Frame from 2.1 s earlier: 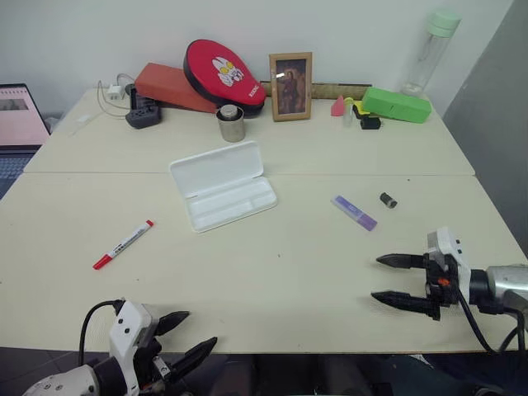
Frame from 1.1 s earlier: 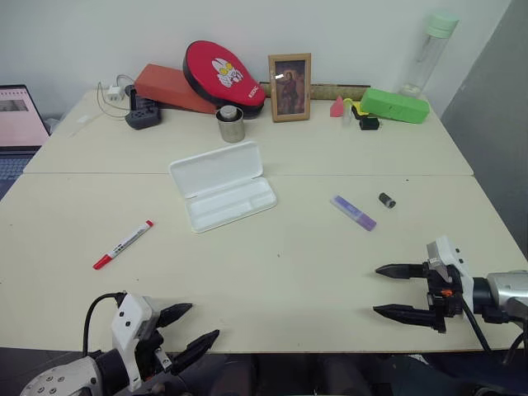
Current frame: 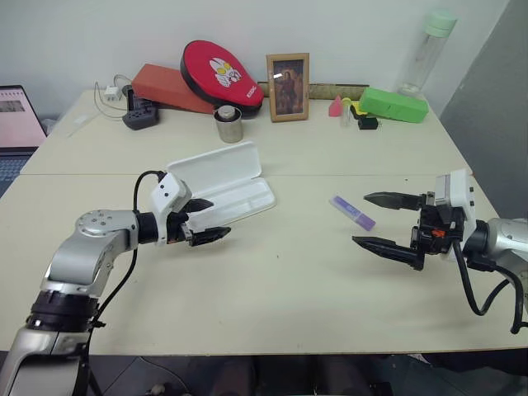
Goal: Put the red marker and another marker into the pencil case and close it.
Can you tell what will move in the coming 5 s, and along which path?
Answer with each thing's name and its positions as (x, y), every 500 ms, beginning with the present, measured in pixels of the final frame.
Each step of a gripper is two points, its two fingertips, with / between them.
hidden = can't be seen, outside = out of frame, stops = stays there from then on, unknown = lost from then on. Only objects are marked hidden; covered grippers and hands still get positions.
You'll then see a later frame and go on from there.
white plastic pencil case: (223, 186) (223, 186) (223, 186) (232, 200) (244, 215) (256, 230) stops
red and white marker: hidden hidden hidden hidden hidden (123, 245) (121, 245) (120, 246) (119, 247) (119, 250) (163, 248)
left gripper: (214, 204)/(231, 229) (224, 213)/(238, 236) (227, 217)/(234, 228) (234, 232)/(238, 241) (241, 249)/(245, 259) (248, 265)/(251, 277) (201, 252)/(210, 269) (136, 236)/(157, 253) (113, 237)/(135, 249) (121, 243)/(134, 251) (167, 242)/(175, 250)
right gripper: (363, 197)/(351, 238) (363, 194)/(349, 235) (363, 195)/(348, 235) (366, 198)/(352, 240) (370, 203)/(357, 246) (374, 207)/(362, 252) (362, 205)/(353, 252) (350, 202)/(343, 251) stops

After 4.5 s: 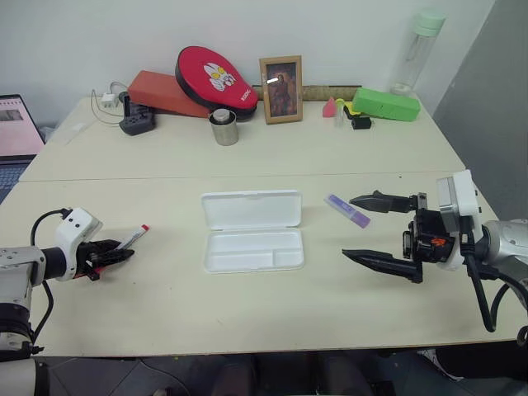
red and white marker: (119, 250) (163, 248) (219, 239) (240, 236) (262, 233) (264, 242) stops
purple highlighter marker: (351, 212) (351, 212) (351, 212) (349, 211) (347, 210) (347, 210) (347, 210) (347, 210) (347, 210) (332, 216) (269, 243)
left gripper: (121, 243)/(134, 251) (167, 242)/(175, 250) (224, 233)/(229, 243) (245, 231)/(247, 241) (265, 229)/(266, 239) (266, 222)/(267, 253) (279, 210)/(289, 248) (291, 181)/(310, 217) (285, 183)/(304, 219) (258, 201)/(273, 239) (186, 232)/(200, 272)
right gripper: (349, 201)/(342, 251) (351, 202)/(343, 251) (355, 204)/(346, 251) (358, 207)/(346, 253) (361, 211)/(346, 255) (361, 206)/(346, 250) (368, 198)/(347, 224) (369, 208)/(347, 225) (364, 212)/(352, 224) (349, 218)/(342, 228) (288, 237)/(287, 253)

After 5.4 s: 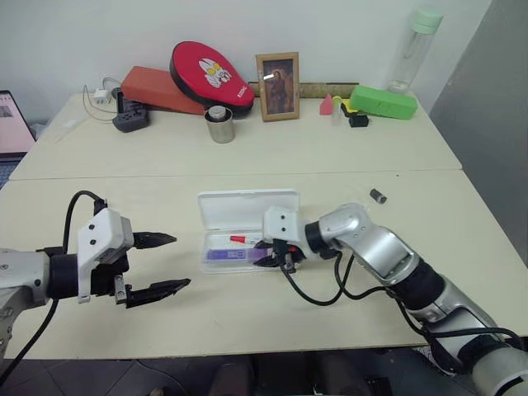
small dark cylinder: (380, 196) (380, 196) (380, 196) (380, 196) (380, 196) (380, 196) (371, 196) (362, 195) (321, 227) (283, 252) (286, 257)
left gripper: (177, 239)/(191, 280) (180, 240)/(195, 280) (180, 239)/(196, 279) (208, 222)/(225, 263) (255, 197)/(273, 237) (294, 172)/(314, 213) (286, 179)/(306, 220) (279, 186)/(297, 227) (246, 206)/(262, 246) (223, 224)/(235, 265) (224, 220)/(237, 262)
right gripper: (254, 247)/(252, 263) (252, 248)/(251, 264) (250, 244)/(249, 267) (285, 226)/(280, 252) (345, 203)/(333, 225) (394, 185)/(375, 202) (380, 188)/(368, 201) (367, 192)/(361, 200) (325, 224)/(322, 231) (286, 247)/(284, 255) (285, 248)/(285, 262)

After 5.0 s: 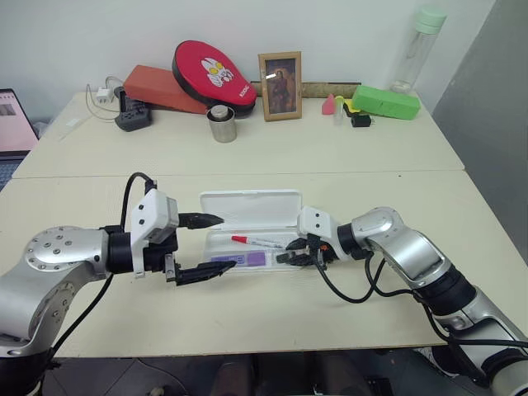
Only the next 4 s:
white plastic pencil case: (251, 231) (251, 231) (251, 231) (251, 231) (248, 235) (248, 244) (248, 253) stops
left gripper: (224, 220)/(237, 262) (224, 218)/(238, 258) (200, 197)/(221, 233) (178, 180)/(203, 211) (166, 176)/(194, 204) (177, 195)/(200, 227) (187, 215)/(205, 250) (170, 194)/(197, 218) (146, 191)/(179, 206)
right gripper: (285, 248)/(285, 262) (278, 229)/(278, 270) (274, 206)/(274, 234) (273, 191)/(272, 204) (271, 192)/(269, 197) (270, 222)/(268, 226) (269, 251)/(267, 256) (288, 204)/(288, 208) (317, 184)/(317, 187)

